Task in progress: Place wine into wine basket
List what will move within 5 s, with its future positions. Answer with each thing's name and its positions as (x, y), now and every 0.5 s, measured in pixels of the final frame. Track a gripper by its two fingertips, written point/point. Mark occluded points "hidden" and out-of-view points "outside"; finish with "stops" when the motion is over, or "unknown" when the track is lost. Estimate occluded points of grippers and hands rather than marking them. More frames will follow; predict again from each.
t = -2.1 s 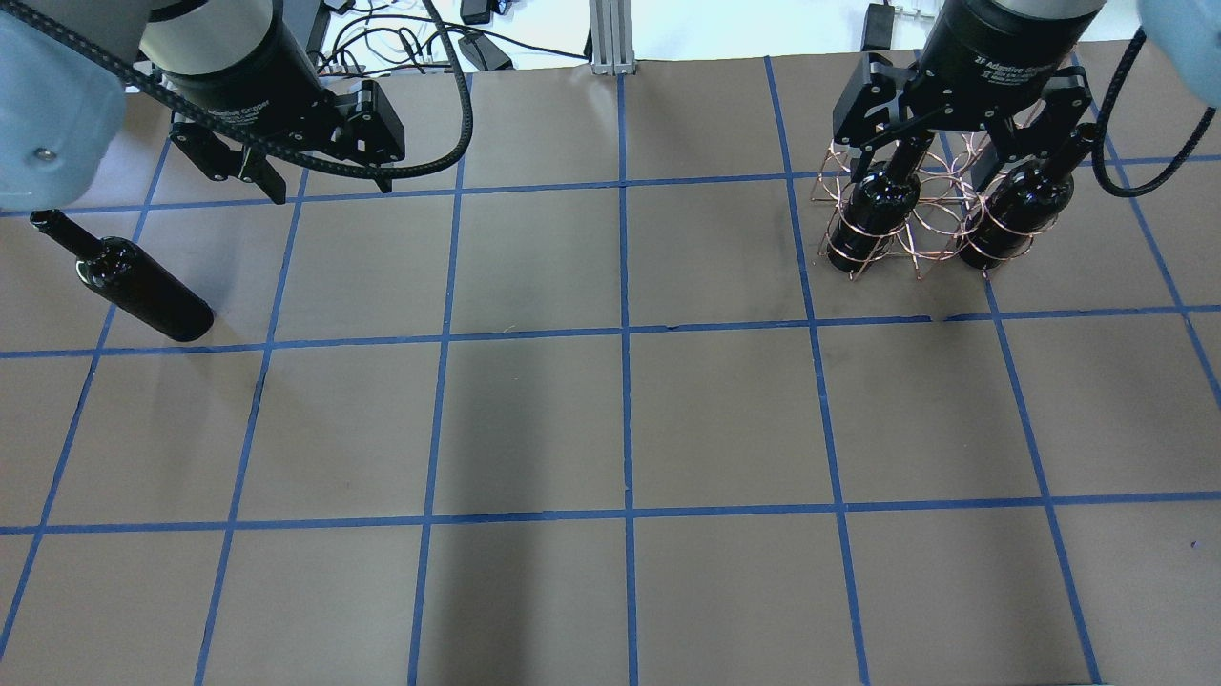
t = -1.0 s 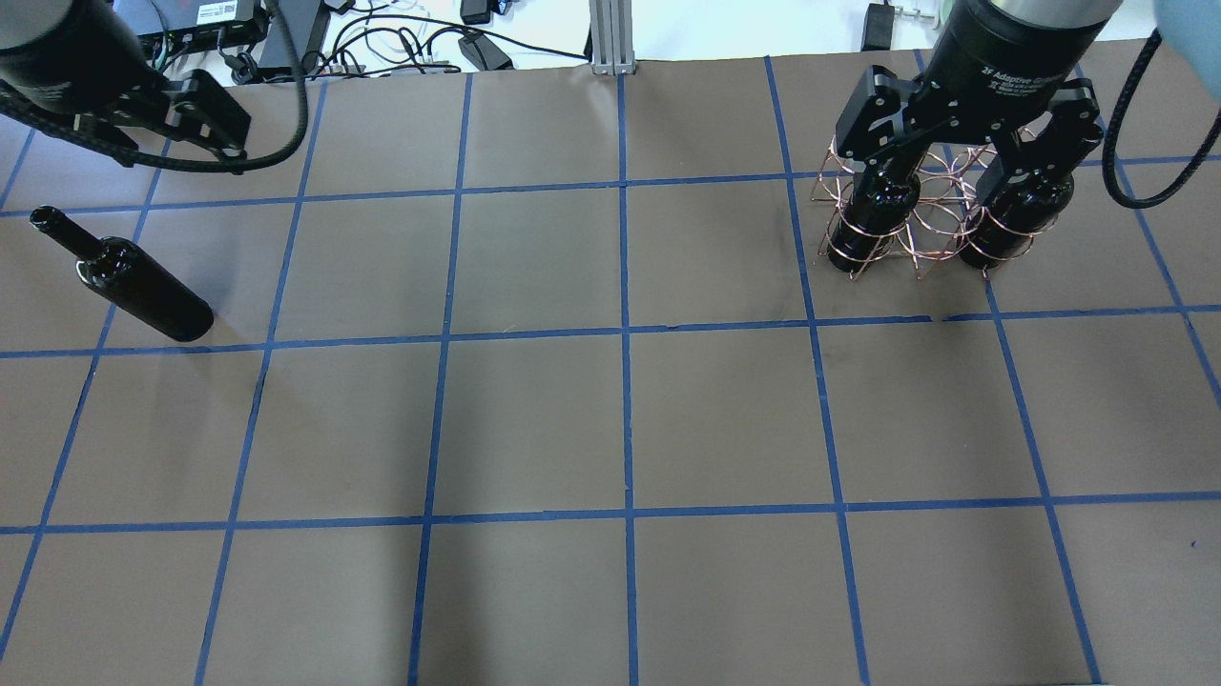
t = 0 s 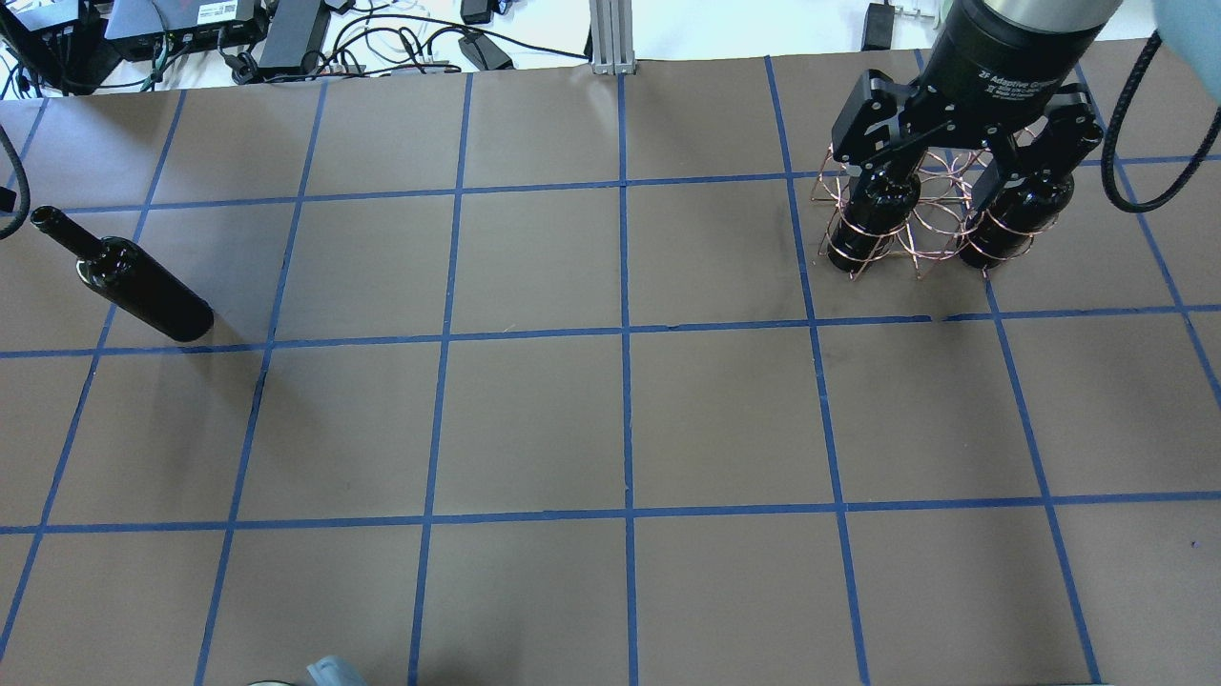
dark wine bottle: (134, 282) (134, 282) (134, 282) (134, 282) (134, 282) (134, 282) (133, 281) (131, 270) (129, 260) (163, 249) (304, 288)
robot's left gripper: outside/(11, 197) outside/(50, 205) (9, 206)/(72, 209) (26, 211)/(89, 211) (36, 214)/(91, 215) (47, 222)/(94, 222) (52, 225)/(91, 224) (63, 227)/(90, 227) (55, 216)/(80, 216) (94, 187)/(124, 184) (257, 224)/(289, 216)

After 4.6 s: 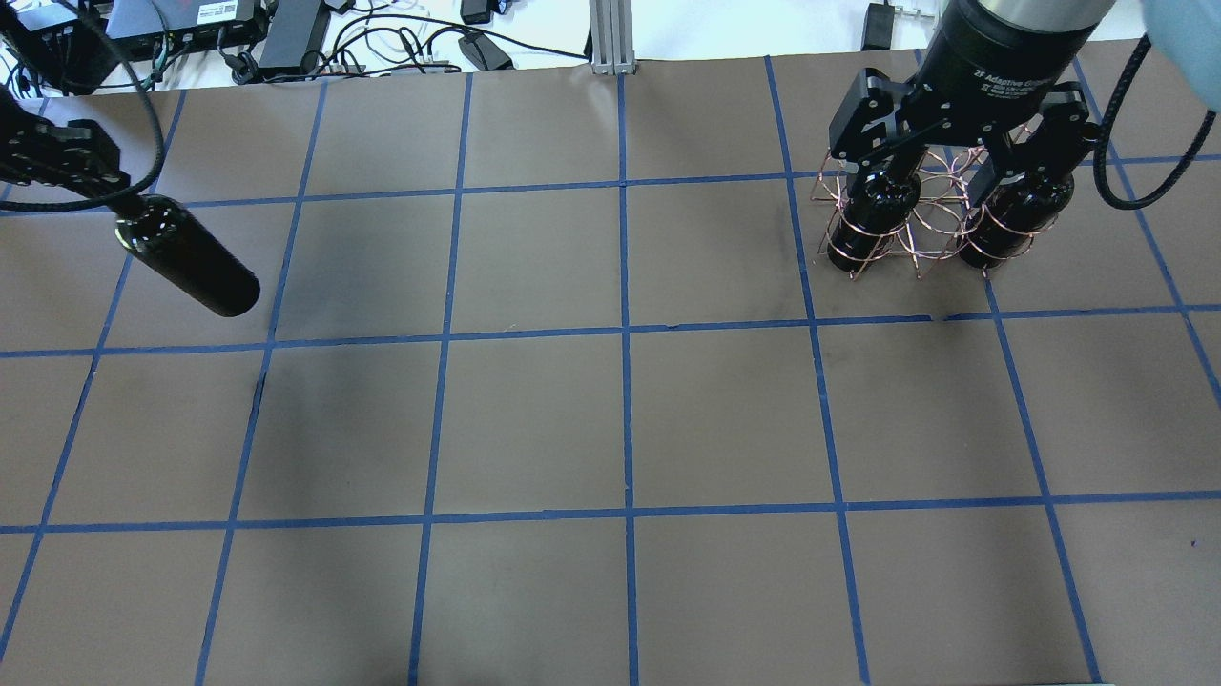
dark wine bottle: (177, 246) (346, 302) (435, 357) (480, 400) (488, 418) (493, 415) (497, 417) (500, 423) (502, 431) stops
robot's left gripper: (128, 185)/(159, 181) (288, 236)/(320, 227) (404, 313)/(435, 297) (440, 360)/(467, 339) (455, 386)/(480, 363) (457, 388)/(481, 365) (463, 385)/(486, 362) (467, 392)/(489, 368) (467, 397)/(492, 372) (461, 400)/(497, 363) (393, 347)/(459, 306)

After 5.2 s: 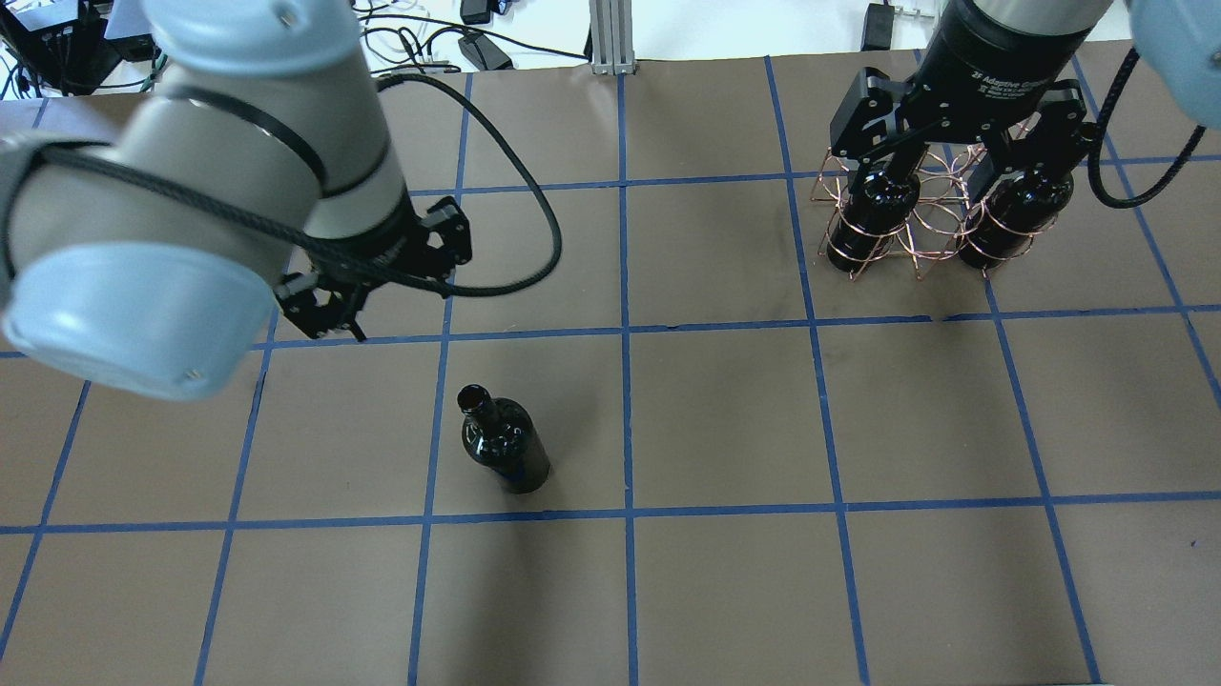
robot's left gripper: (335, 311)/(414, 275) (134, 229)/(227, 213) outside/(59, 237) outside/(58, 240) outside/(66, 240) outside/(67, 243) outside/(67, 244) outside/(70, 248) stops
robot's right gripper: (857, 185)/(969, 192) (876, 196)/(988, 199) (851, 208)/(962, 209) (685, 242)/(795, 242) (513, 303)/(620, 308) (434, 354)/(535, 364) (421, 389)/(516, 396) (434, 396)/(520, 401) (448, 406)/(524, 410) (455, 411)/(523, 417) (460, 416)/(516, 421)

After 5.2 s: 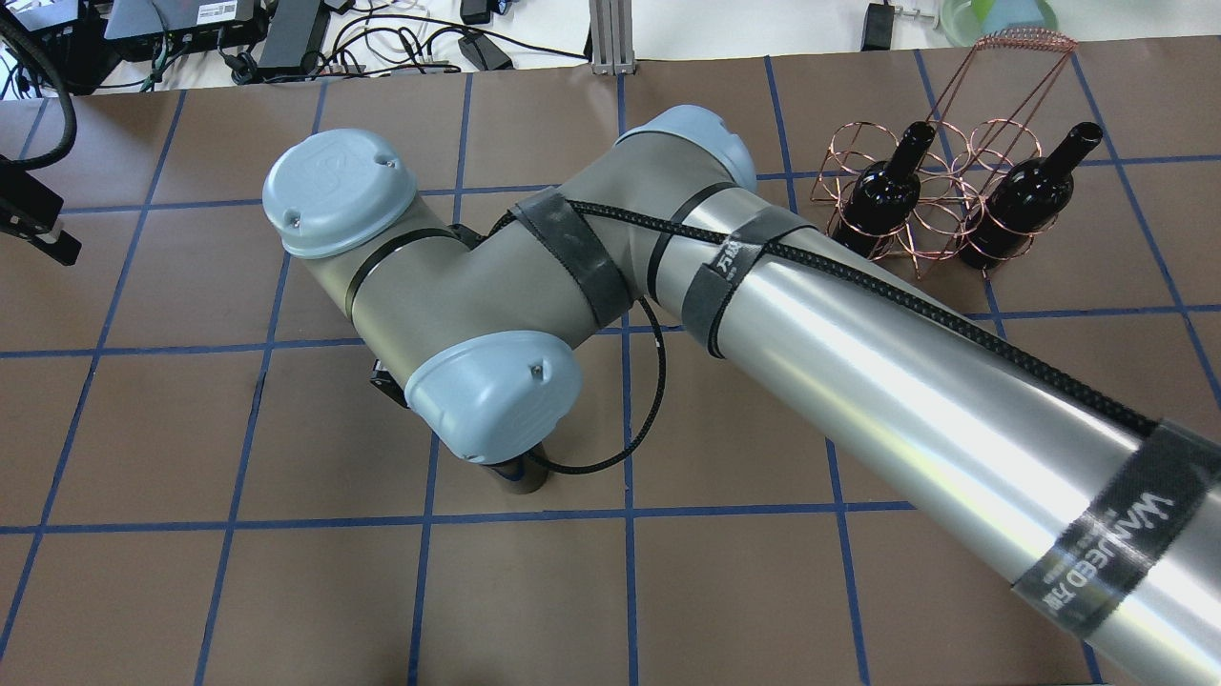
dark wine bottle: (504, 438) (503, 438) (497, 435) (516, 388) (547, 347) (683, 292) (831, 242) (950, 212) (1038, 188) (1040, 150) (999, 135)
robot's left gripper: outside/(74, 254) outside/(74, 254) outside/(76, 256) outside/(77, 254) (62, 244)/(166, 229) (190, 214)/(299, 197) (238, 178)/(346, 162) (247, 159)/(355, 146) (256, 174)/(363, 162) stops
robot's right gripper: (460, 416)/(515, 422) (461, 420)/(509, 426) (467, 423)/(497, 427) (484, 385)/(514, 390) (540, 316)/(572, 319) (670, 260)/(705, 259) (828, 201)/(865, 197) (980, 164)/(1017, 155) (1089, 127)/(1126, 116) (1075, 92)/(1110, 81) (1038, 86)/(1071, 76)

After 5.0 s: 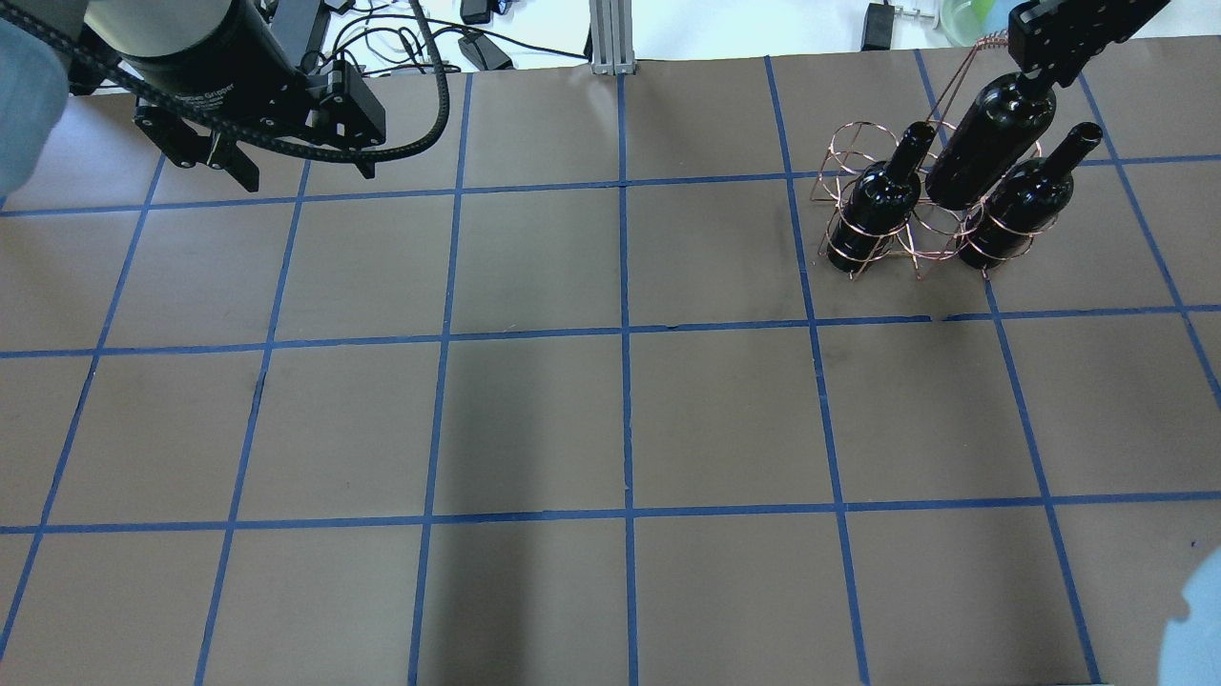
dark wine bottle: (996, 133) (986, 135) (985, 138) (986, 141) (980, 151) (974, 164) (971, 168) (964, 174) (958, 184) (953, 195) (948, 204)
robot's right gripper: (1036, 85)/(1068, 75) (1021, 88)/(1052, 78) (1017, 93)/(1047, 83) (1017, 101)/(1047, 91) (1013, 109)/(1042, 100) (1011, 118)/(1039, 107) (1000, 123)/(1028, 113) (991, 128)/(1017, 117) (983, 136)/(1009, 126) (977, 148)/(1002, 139) (969, 164)/(994, 155)

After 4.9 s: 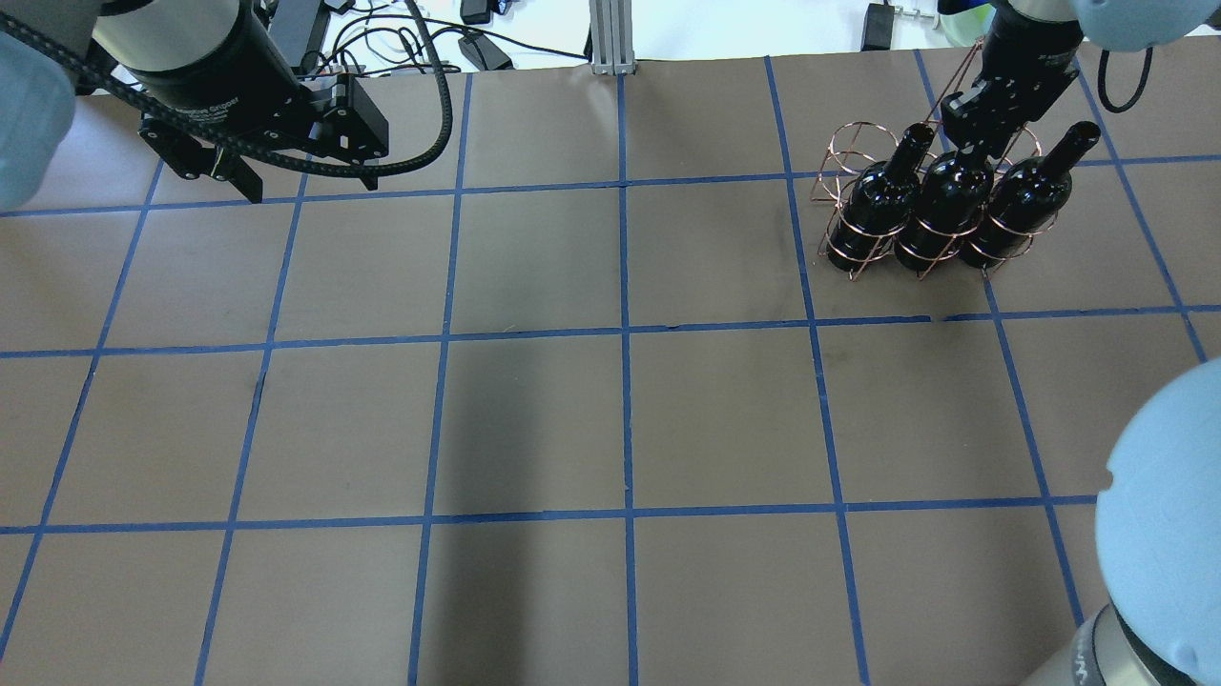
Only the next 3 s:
robot's right gripper: (970, 162)/(995, 152) (971, 160)/(1008, 146) (976, 137)/(1059, 107) (982, 115)/(1087, 98) (865, 152)/(972, 140) (855, 177)/(961, 162) (853, 179)/(958, 163)

